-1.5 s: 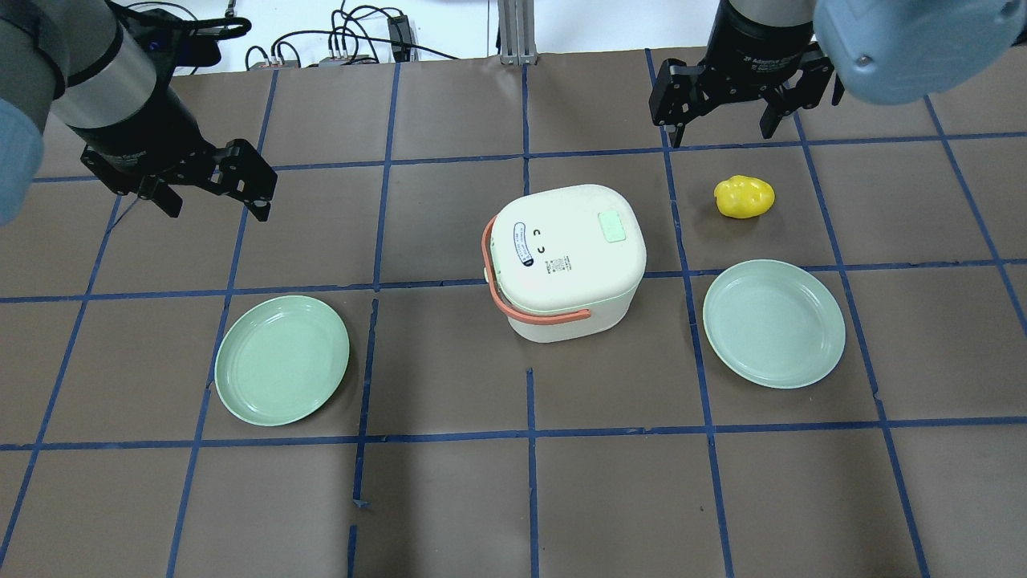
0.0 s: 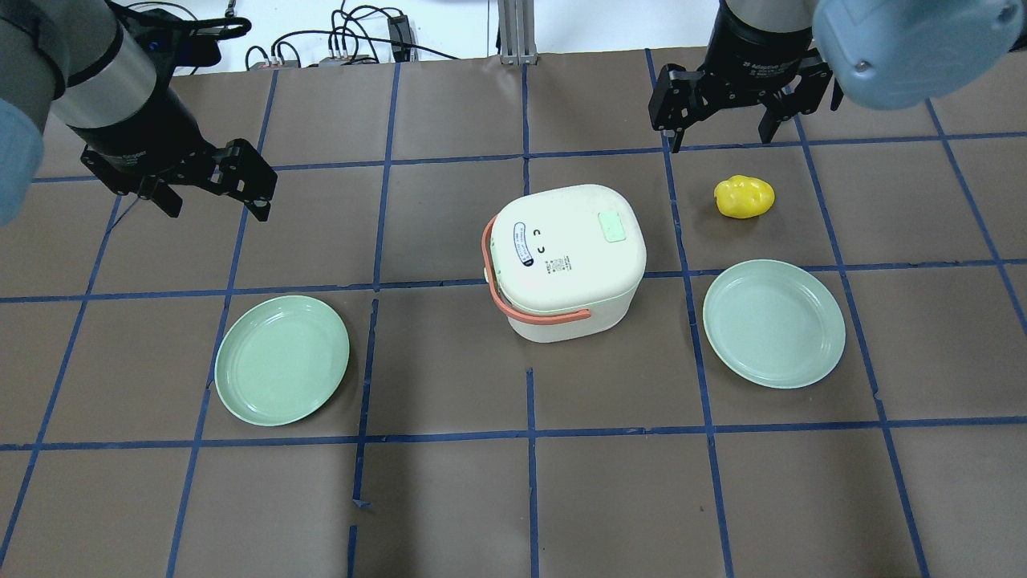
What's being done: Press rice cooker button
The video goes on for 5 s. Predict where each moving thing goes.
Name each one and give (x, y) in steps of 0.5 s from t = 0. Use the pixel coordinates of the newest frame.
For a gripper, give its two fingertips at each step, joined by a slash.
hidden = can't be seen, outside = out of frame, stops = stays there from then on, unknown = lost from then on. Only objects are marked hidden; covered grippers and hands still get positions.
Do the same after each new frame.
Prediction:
robot's right gripper: (676, 145)/(760, 137) (677, 149)/(760, 141) (678, 152)/(762, 144) (677, 152)/(762, 145) (675, 168)/(757, 162) (667, 174)/(744, 168) (652, 189)/(671, 187) (625, 197)/(635, 196) (610, 202)/(617, 202) (616, 208)/(616, 208) (616, 222)/(616, 222)

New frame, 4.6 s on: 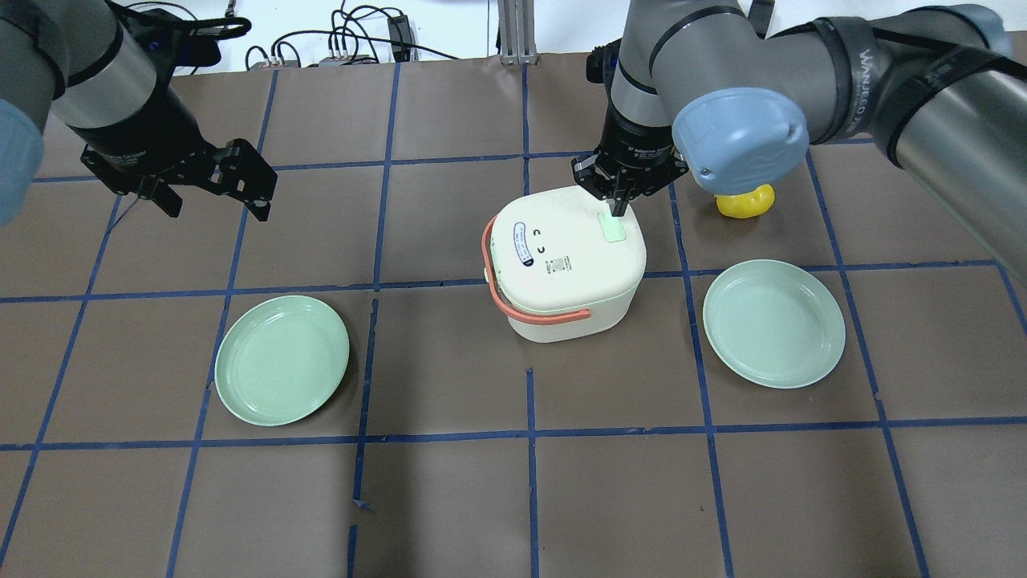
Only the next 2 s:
white rice cooker lid: (568, 247) (568, 247) (568, 247) (568, 245) (532, 226)
robot's right gripper: (616, 209)/(616, 209) (616, 223)/(616, 223) (614, 228)/(614, 227) (613, 226)/(615, 226) (621, 165)/(665, 161)

